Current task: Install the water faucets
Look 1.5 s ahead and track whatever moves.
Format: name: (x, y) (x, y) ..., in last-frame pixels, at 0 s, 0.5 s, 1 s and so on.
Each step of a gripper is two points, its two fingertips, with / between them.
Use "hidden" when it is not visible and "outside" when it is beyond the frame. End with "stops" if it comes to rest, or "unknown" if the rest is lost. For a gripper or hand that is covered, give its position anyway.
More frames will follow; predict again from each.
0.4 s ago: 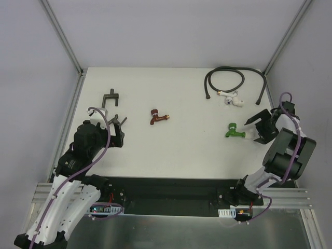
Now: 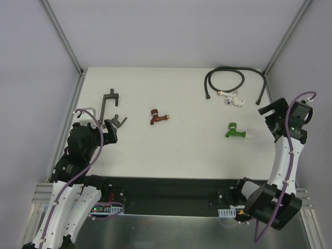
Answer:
robot's left gripper: (96, 129)/(116, 128) (75, 128)/(96, 121) (73, 129)/(94, 122) (69, 131)/(91, 124)
robot's right gripper: (260, 110)/(270, 126) (257, 107)/(270, 121) (273, 121)/(293, 134) (263, 131)/(283, 142)

